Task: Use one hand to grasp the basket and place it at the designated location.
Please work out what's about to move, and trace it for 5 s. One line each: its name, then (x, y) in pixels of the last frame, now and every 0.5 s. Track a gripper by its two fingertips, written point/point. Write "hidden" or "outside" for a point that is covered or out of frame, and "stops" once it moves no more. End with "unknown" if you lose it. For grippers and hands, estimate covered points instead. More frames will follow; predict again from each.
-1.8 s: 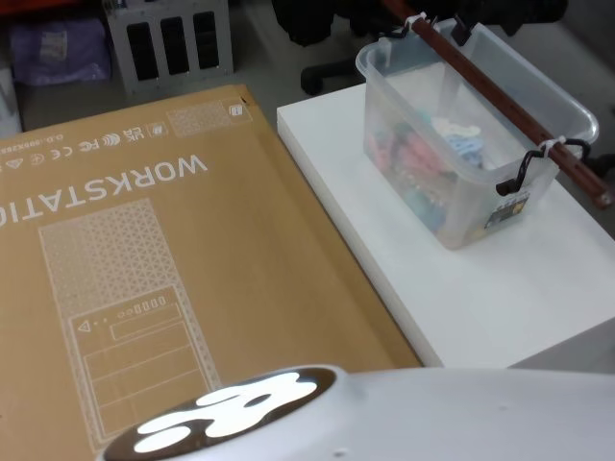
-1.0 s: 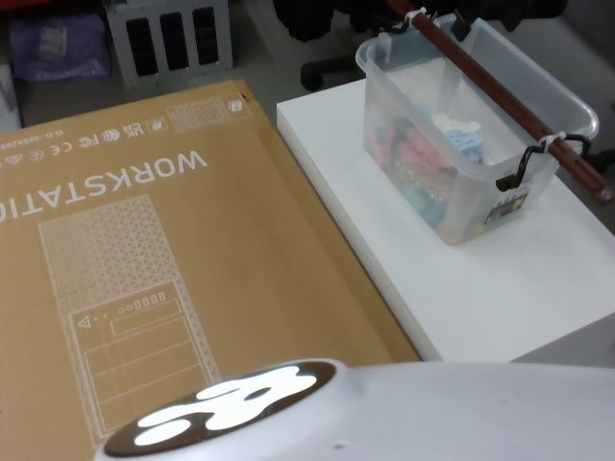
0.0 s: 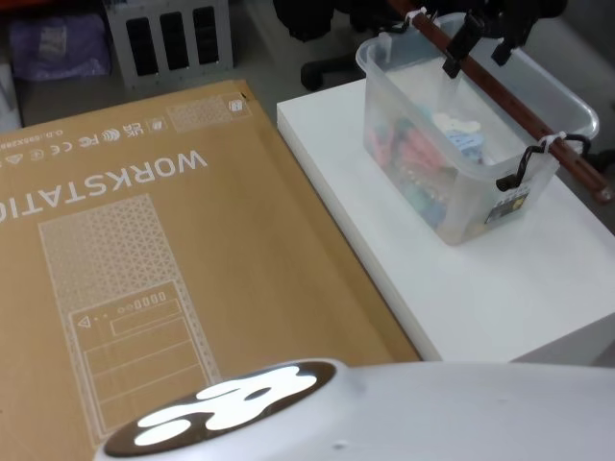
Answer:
clear plastic basket with wooden handle: (467, 128) (467, 128) (467, 130) (467, 132) (467, 132) (467, 132) (467, 132) (468, 126) (469, 117) (470, 108) (462, 90)
robot's right gripper: (489, 97)/(452, 53) (487, 111)/(448, 70) (483, 125)/(444, 87) (481, 133)/(441, 97) (479, 134)/(440, 98) (471, 131)/(444, 107) (462, 122)/(455, 116) (461, 115)/(460, 113) (463, 98)/(462, 97) (463, 87)/(462, 86) (453, 65)/(452, 64)

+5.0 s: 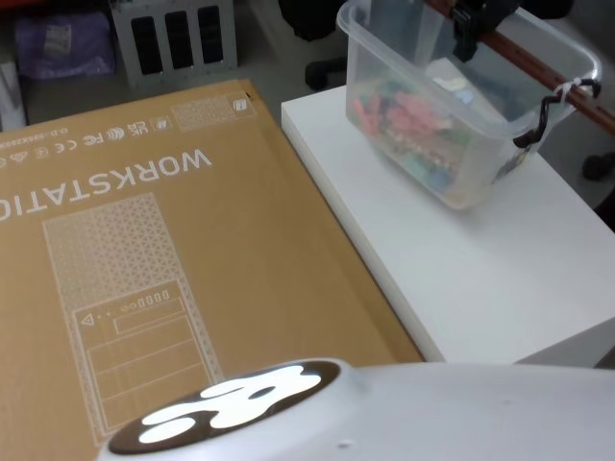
clear plastic basket with wooden handle: (462, 90) (447, 82) (423, 85) (396, 96) (370, 108) (355, 135) (320, 161) (279, 203) (253, 238) (233, 263) (225, 281)
robot's right gripper: (453, 65)/(452, 64) (440, 52)/(438, 51) (423, 53)/(421, 52) (396, 58)/(394, 57) (373, 86)/(371, 86) (358, 109)/(355, 109) (320, 130)/(317, 130) (284, 176)/(281, 176) (255, 215)/(252, 215) (238, 240)/(235, 240) (231, 262)/(228, 262)

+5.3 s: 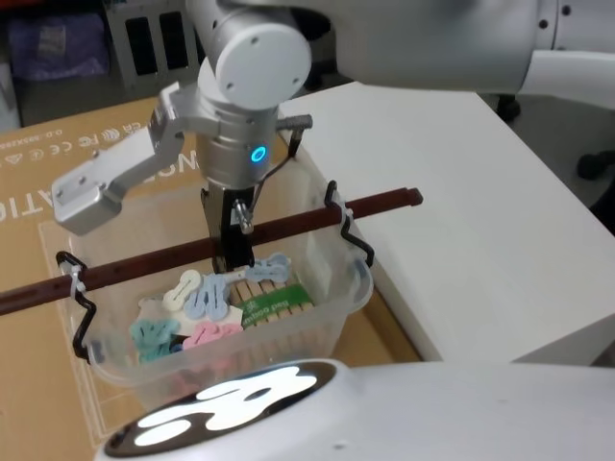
clear plastic basket with wooden handle: (221, 291) (222, 299) (223, 303) (222, 303) (222, 303) (222, 303) (222, 303) (223, 301) stops
robot's right gripper: (227, 276)/(225, 276) (232, 287)/(229, 288) (235, 288)/(233, 288) (250, 282)/(221, 288) (263, 274)/(201, 285) (263, 260)/(189, 271) (265, 246)/(189, 254) (269, 217)/(190, 219) (270, 207)/(190, 205) stops

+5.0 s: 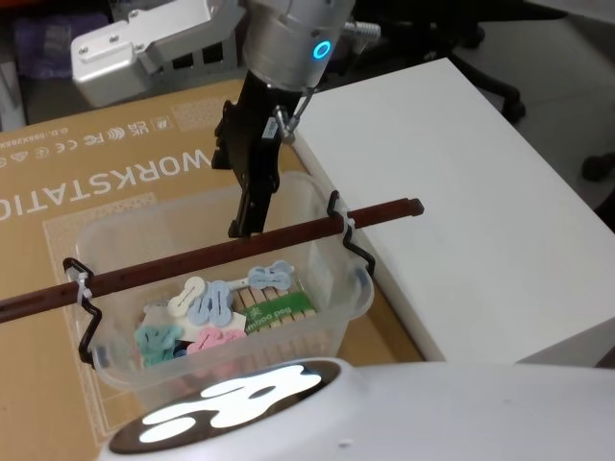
clear plastic basket with wooden handle: (225, 298) (225, 300) (225, 302) (225, 302) (224, 302) (222, 303) (222, 303) (222, 299) (222, 282) (222, 265) (223, 244)
robot's right gripper: (269, 209)/(188, 208) (267, 226)/(188, 229) (263, 242)/(185, 248) (260, 256)/(184, 266) (261, 272)/(187, 285) (263, 279)/(191, 295) (251, 282)/(202, 293) (236, 282)/(220, 286) (228, 269)/(226, 270) (227, 255)/(225, 256) (228, 224)/(226, 224)

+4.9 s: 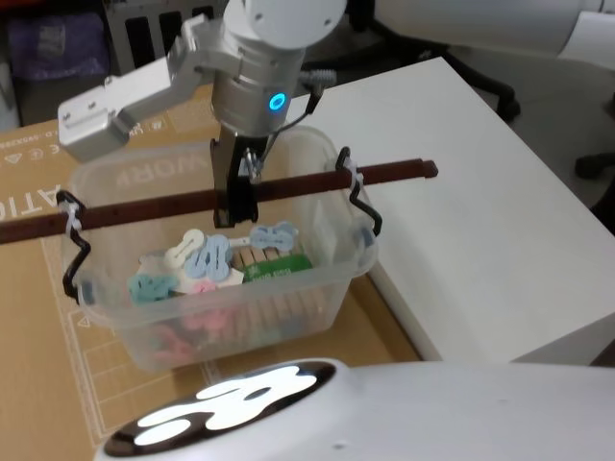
clear plastic basket with wooden handle: (222, 252) (228, 212) (247, 176) (283, 114) (335, 86) (388, 62) (425, 58) (451, 61) (481, 63) (477, 81) (473, 98)
robot's right gripper: (228, 231)/(226, 231) (235, 192)/(233, 192) (253, 154)/(251, 153) (296, 88)/(293, 87) (346, 53)/(344, 52) (394, 25)/(392, 24) (426, 18)/(424, 16) (449, 32)/(448, 31) (474, 35)/(473, 33) (473, 66)/(472, 65) (463, 84)/(461, 83)

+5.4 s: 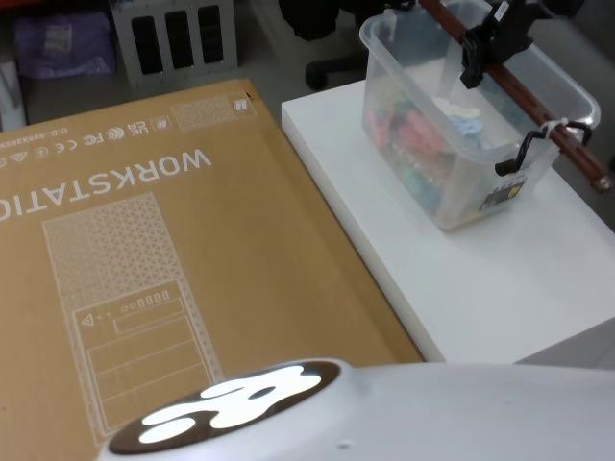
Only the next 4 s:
clear plastic basket with wooden handle: (469, 111) (467, 127) (467, 130) (465, 129) (465, 128) (462, 128) stops
robot's right gripper: (460, 90)/(459, 89) (459, 103)/(458, 101) (457, 110)/(456, 109) (457, 112)/(448, 102) (460, 109)/(437, 79) (469, 97)/(437, 51) (479, 76)/(447, 24) (485, 62)/(456, 7) (485, 63)/(456, 8)

